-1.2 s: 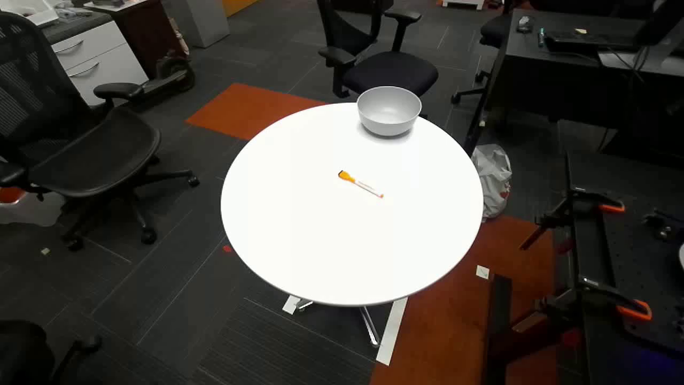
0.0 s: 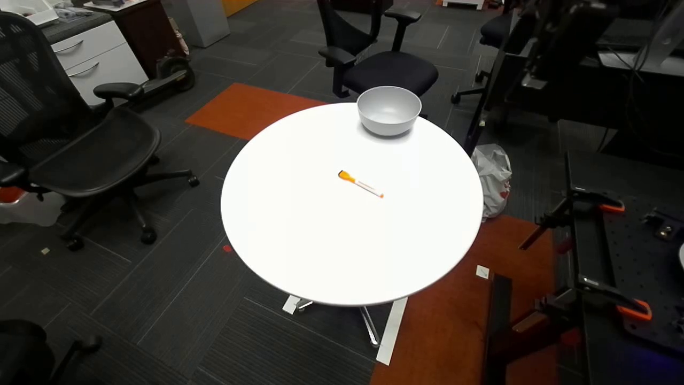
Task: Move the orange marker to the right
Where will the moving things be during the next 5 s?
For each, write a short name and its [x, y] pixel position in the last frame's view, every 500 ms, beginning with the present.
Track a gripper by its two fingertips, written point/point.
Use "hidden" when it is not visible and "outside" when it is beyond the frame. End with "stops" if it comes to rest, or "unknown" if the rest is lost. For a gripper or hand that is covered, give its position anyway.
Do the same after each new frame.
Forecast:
orange marker: [360, 183] [360, 183] [360, 183] [360, 183] [360, 183] [360, 183] [360, 183] [360, 183] [360, 184] [378, 185] [403, 188]
gripper: [510, 51]/[516, 96] [437, 84]/[430, 122] [396, 109]/[381, 140] [375, 133]/[357, 161] [366, 149]/[347, 173] [364, 158]/[344, 181] [367, 167]/[348, 189] [364, 176]/[353, 188] [360, 180]/[358, 183] [360, 172]/[358, 174] [406, 187]/[403, 189]

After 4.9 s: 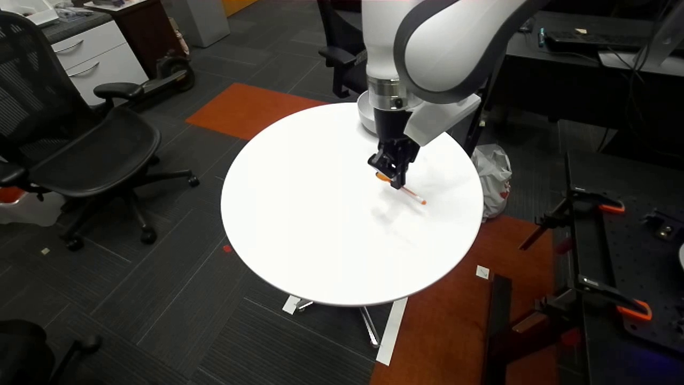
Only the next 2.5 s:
orange marker: [400, 187] [424, 192] [449, 197] stops
gripper: [399, 183]/[396, 185] [439, 205]/[435, 207] [452, 191]/[447, 191] [455, 178]/[444, 180] [467, 182]/[435, 189] [473, 183]/[434, 191]

